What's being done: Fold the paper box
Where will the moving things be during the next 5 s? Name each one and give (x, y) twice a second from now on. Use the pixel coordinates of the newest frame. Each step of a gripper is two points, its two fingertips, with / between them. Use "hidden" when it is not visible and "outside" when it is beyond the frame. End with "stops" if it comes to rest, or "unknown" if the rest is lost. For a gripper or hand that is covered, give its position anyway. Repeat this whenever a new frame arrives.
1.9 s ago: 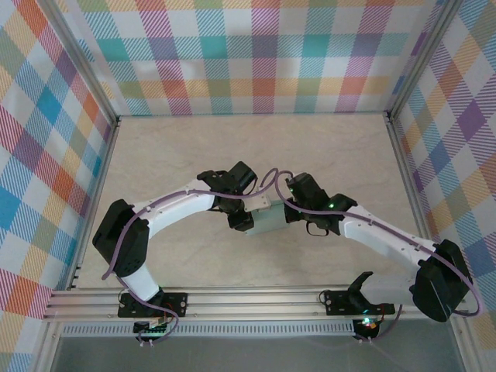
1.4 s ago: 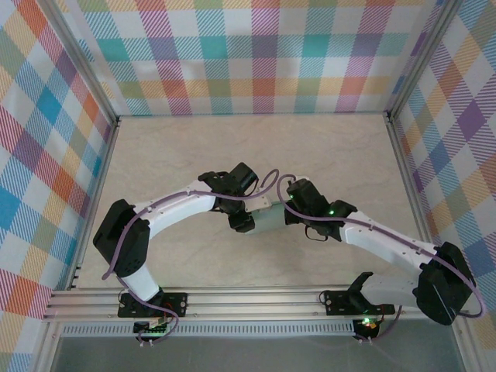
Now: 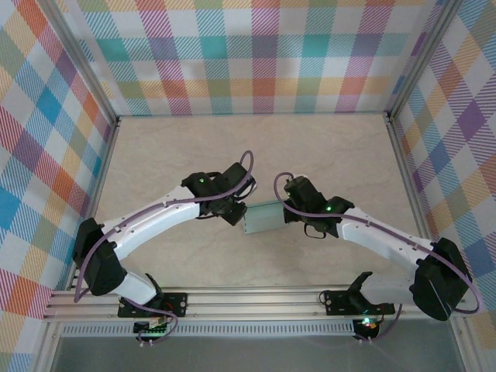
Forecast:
robot's left gripper: (231, 207)/(238, 212) (238, 208)/(243, 213) (240, 212)/(242, 213) (240, 209)/(240, 209) (246, 207)/(246, 207) (247, 204)/(247, 204) (248, 203)/(248, 203) (248, 205)/(248, 205) (248, 210)/(248, 210) stops
robot's right gripper: (291, 205)/(291, 205) (291, 205)/(291, 205) (291, 205)/(291, 205) (290, 205)/(290, 205) (293, 205)/(293, 205) (293, 205)/(293, 205) (293, 204)/(293, 204) (294, 206)/(294, 206) (293, 211)/(296, 211) (288, 205)/(310, 204) (287, 201)/(301, 211)

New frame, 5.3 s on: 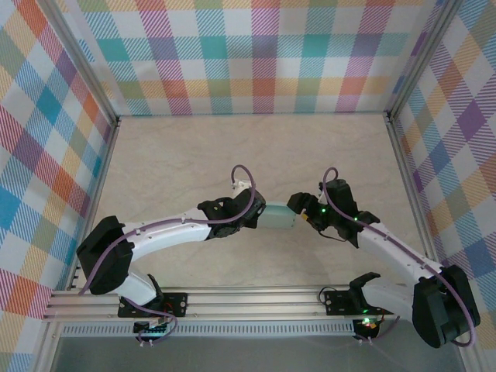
robot's left gripper: (247, 209)/(248, 209) (243, 212)/(247, 213) (249, 209)/(252, 210) (252, 208)/(254, 208) (252, 207)/(254, 208) (250, 207)/(256, 209) (244, 212)/(260, 217) (241, 221)/(261, 230) (242, 203)/(261, 200) (250, 212)/(258, 209) (254, 209)/(258, 207)

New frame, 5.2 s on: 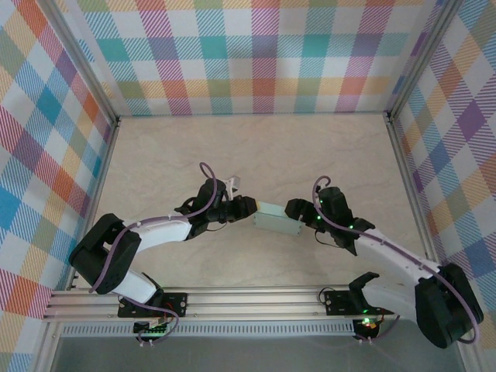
robot's left gripper: (254, 209)/(258, 207) (254, 208)/(258, 207) (255, 208)/(258, 207) (254, 207)/(258, 206) (254, 207)/(258, 206) (254, 207)/(258, 206) (255, 206)/(257, 206) (256, 205)/(256, 205) (250, 207)/(259, 205) (243, 198)/(258, 193) (223, 195)/(239, 189)
robot's right gripper: (287, 207)/(303, 213) (294, 212)/(306, 218) (300, 214)/(302, 215) (297, 211)/(303, 217) (299, 206)/(305, 215) (304, 214)/(304, 214) (300, 211)/(306, 219) (302, 209)/(303, 211) (302, 196)/(316, 203) (288, 194)/(305, 179) (294, 219)/(300, 200)

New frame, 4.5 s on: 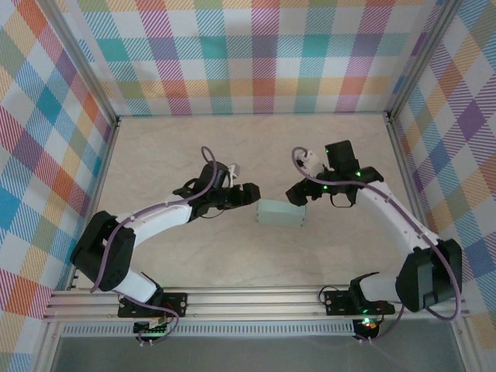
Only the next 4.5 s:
light blue paper box: (281, 213) (281, 213) (281, 212) (281, 210) (272, 198) (262, 185) (253, 173) stops
robot's left gripper: (243, 198)/(258, 194) (223, 194)/(239, 189) (220, 201)/(235, 196) (216, 202)/(231, 197) (214, 201)/(230, 195) (209, 202)/(226, 196) (201, 199)/(223, 192) (159, 183)/(188, 180) (152, 188)/(179, 184) (159, 183)/(185, 181)
robot's right gripper: (288, 193)/(305, 179) (294, 218)/(300, 200) (299, 220)/(302, 206) (300, 215)/(303, 205) (286, 188)/(288, 178) (270, 178)/(273, 164) (267, 188)/(275, 162) (316, 175)/(343, 165) (327, 184)/(353, 183) (326, 180)/(351, 180)

